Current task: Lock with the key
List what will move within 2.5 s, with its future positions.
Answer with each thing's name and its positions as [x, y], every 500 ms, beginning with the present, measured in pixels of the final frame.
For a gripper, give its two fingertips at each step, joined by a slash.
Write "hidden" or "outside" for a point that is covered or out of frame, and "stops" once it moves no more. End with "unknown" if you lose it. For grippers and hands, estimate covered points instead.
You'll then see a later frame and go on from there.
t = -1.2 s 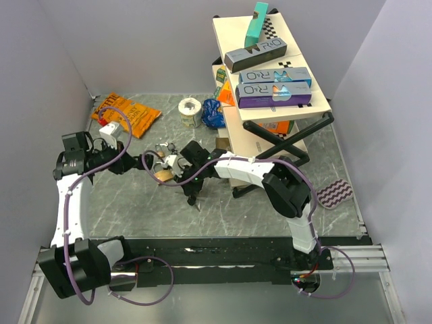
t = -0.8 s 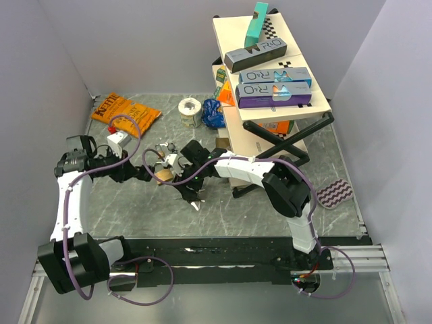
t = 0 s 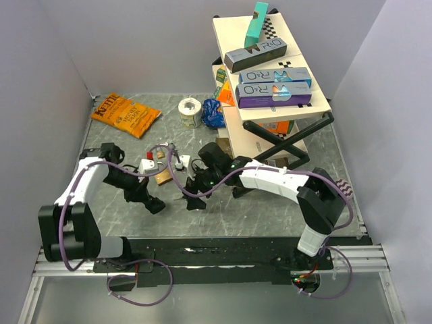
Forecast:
black padlock: [155, 205] [159, 206] [163, 208] stops
robot's left gripper: [150, 200]/[150, 201] [156, 203]/[156, 204] [160, 205]/[160, 205] [162, 198]/[162, 201] [162, 192]/[162, 197] [138, 161]/[145, 172]
robot's right gripper: [188, 208]/[192, 189] [188, 210]/[190, 190] [190, 210]/[191, 190] [190, 209]/[192, 189] [190, 207]/[192, 187] [180, 198]/[181, 177]

